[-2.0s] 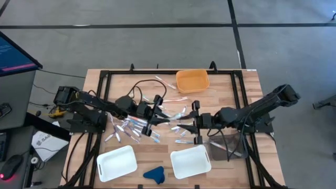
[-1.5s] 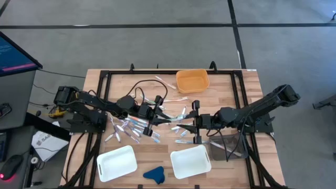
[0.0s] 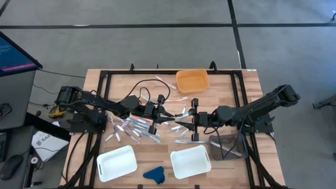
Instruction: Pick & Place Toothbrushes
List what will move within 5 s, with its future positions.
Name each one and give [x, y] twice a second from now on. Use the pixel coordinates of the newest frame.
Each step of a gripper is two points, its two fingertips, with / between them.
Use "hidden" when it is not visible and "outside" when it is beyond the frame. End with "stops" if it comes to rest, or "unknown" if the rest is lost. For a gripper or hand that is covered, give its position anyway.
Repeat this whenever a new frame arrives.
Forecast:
green toothbrush: [174, 118] [175, 118] [178, 112] [185, 91] [190, 76] [193, 77] [194, 82] stops
robot's left gripper: [175, 117]/[175, 118] [175, 117]/[175, 118] [174, 112]/[172, 121] [172, 111]/[170, 121] [171, 112]/[168, 122] [165, 111]/[162, 121] stops
robot's right gripper: [175, 122]/[175, 117] [175, 118]/[175, 117] [176, 113]/[176, 113] [186, 89]/[186, 89] [188, 75]/[188, 75] [190, 77]/[190, 77] [193, 82]/[193, 82] [192, 83]/[193, 79] [193, 82]/[194, 77] [186, 83]/[186, 82] [182, 79]/[182, 79]

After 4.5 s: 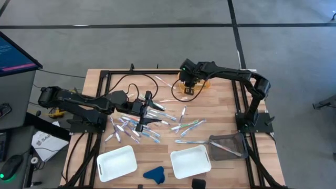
robot's left gripper: [165, 111]/[162, 120] [165, 112]/[162, 120] [165, 112]/[162, 120] [165, 111]/[162, 120] [165, 111]/[162, 120] [165, 112]/[162, 120] [165, 111]/[163, 120] [164, 108]/[163, 116] [160, 119]/[159, 126] [160, 121]/[159, 128] [161, 133]/[160, 140]
robot's right gripper: [186, 83]/[186, 82] [182, 79]/[182, 79] [184, 79]/[184, 79] [185, 83]/[185, 83] [184, 76]/[184, 76] [182, 81]/[182, 81] [182, 98]/[182, 98] [196, 115]/[196, 115] [209, 128]/[209, 128] [216, 130]/[216, 130] [212, 128]/[212, 128]

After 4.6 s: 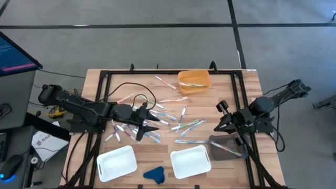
blue toothbrush: [146, 135] [146, 135] [146, 135] [146, 135] [146, 135] [146, 135] [145, 131] [141, 131] [135, 142] [129, 151] [123, 156]
robot's left gripper: [160, 121]/[159, 128] [160, 134]/[159, 141] [153, 137]/[152, 144] [151, 135]/[149, 142] [150, 134]/[149, 140] [149, 136]/[149, 137] [150, 130]/[150, 130] [146, 130]/[146, 131] [140, 140]/[140, 140] [135, 148]/[135, 148] [127, 153]/[128, 153]

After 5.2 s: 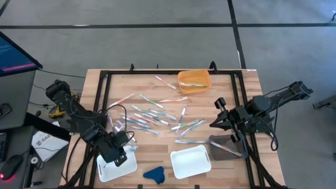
blue toothbrush: [121, 157] [116, 157] [113, 158] [112, 160] [112, 161] stops
robot's left gripper: [125, 153]/[125, 154] [119, 154]/[119, 154] [119, 155]/[119, 155] [118, 157]/[118, 157] [119, 156]/[119, 157] [119, 156]/[119, 157] [119, 156]/[120, 157] [120, 157]/[121, 158] [120, 156]/[122, 160] [118, 161]/[120, 163] [100, 175]/[100, 175]

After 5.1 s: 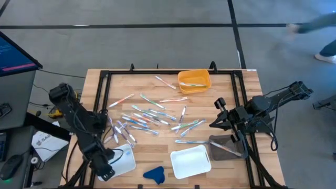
robot's left gripper: [98, 175]/[98, 175] [99, 171]/[99, 171] [99, 169]/[99, 169] [103, 173]/[103, 173] [105, 172]/[105, 172] [104, 174]/[104, 174] [107, 175]/[107, 175] [119, 166]/[119, 166] [136, 137]/[136, 137] [143, 131]/[143, 131] [144, 127]/[144, 130]

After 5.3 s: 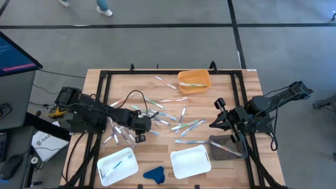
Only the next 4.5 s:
blue toothbrush: [144, 130] [144, 130] [143, 130] [143, 129] [142, 128] [144, 127] [131, 155] [124, 167] [120, 164] [117, 164]
robot's left gripper: [144, 127]/[144, 130] [144, 128]/[144, 131] [144, 128]/[144, 131] [139, 128]/[139, 131] [140, 129]/[140, 130] [143, 129]/[143, 129] [130, 159]/[129, 159] [121, 169]/[121, 170] [117, 165]/[117, 165] [114, 166]/[114, 166]

